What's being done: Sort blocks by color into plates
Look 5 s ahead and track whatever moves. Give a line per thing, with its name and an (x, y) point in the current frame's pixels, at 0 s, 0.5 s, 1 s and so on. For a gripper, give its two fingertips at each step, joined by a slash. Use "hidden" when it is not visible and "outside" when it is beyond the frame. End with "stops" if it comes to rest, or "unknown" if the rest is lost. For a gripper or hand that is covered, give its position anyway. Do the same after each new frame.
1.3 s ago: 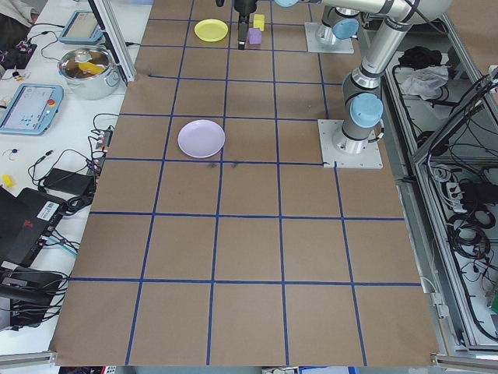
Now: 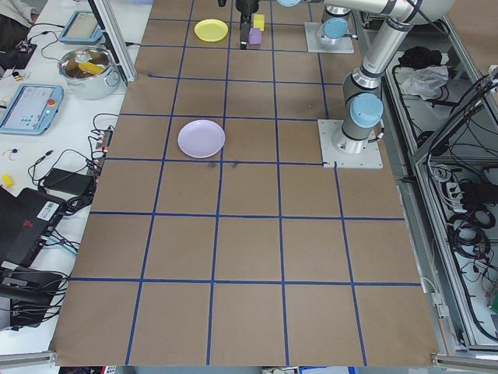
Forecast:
yellow block: (259, 23) (259, 23) (259, 23) (259, 22) (258, 20) (245, 14) (225, 9) (213, 19) (208, 24) (205, 28) (205, 28)
left gripper: outside outside outside (254, 24)/(254, 18) (255, 24)/(255, 18) (242, 19)/(243, 14) (223, 14)/(224, 9) (209, 24)/(211, 20) (210, 25)/(211, 20) (219, 24)/(220, 18) (251, 19)/(251, 13)

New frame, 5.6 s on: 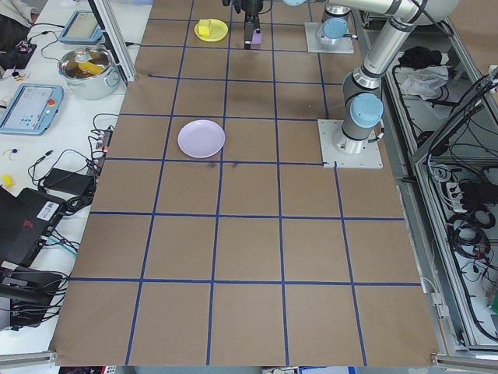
purple block: (254, 36) (253, 38) (252, 40) (249, 49) (245, 72) (241, 92) stops
left gripper: (258, 34)/(258, 27) (254, 38)/(255, 32) (251, 42)/(252, 37) (248, 53)/(249, 48) (243, 75)/(245, 70) (240, 95)/(241, 90) outside outside outside outside outside
right gripper: (247, 49)/(248, 43) (247, 49)/(248, 43) (247, 49)/(248, 43) (247, 49)/(248, 43) (247, 49)/(248, 43) (247, 49)/(248, 43) (244, 51)/(245, 45) (241, 52)/(241, 46) (240, 57)/(240, 51) (242, 67)/(241, 61) (245, 77)/(244, 71)

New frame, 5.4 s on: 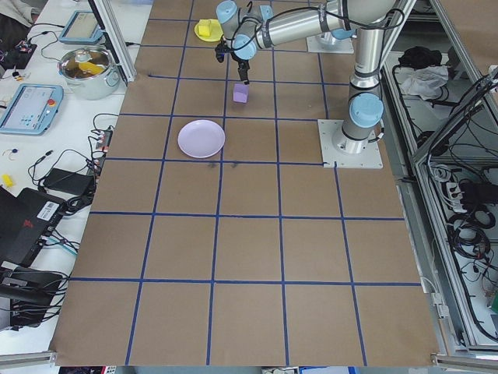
purple block: (240, 93) (240, 93) (240, 93) (240, 93) (239, 90) (235, 88) (214, 100) (204, 114) (199, 129) (198, 134) (197, 137)
right gripper: (247, 84)/(245, 79) (244, 89)/(242, 83) (241, 92)/(240, 87) (238, 95)/(238, 90) (236, 93)/(236, 88) (231, 92)/(231, 87) (211, 104)/(211, 99) (201, 118)/(201, 112) (196, 133)/(196, 127) (197, 128)/(196, 121) (202, 114)/(200, 107)

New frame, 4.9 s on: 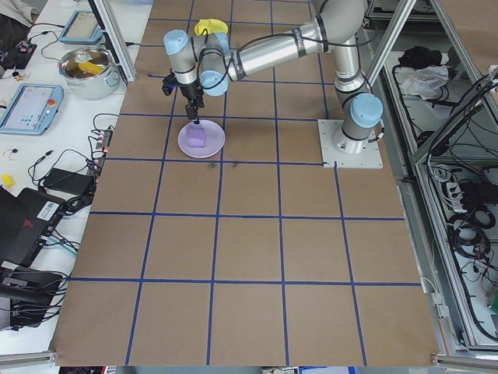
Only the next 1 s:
right gripper: (197, 124)/(195, 117) (214, 87)/(214, 81) (230, 53)/(231, 47)

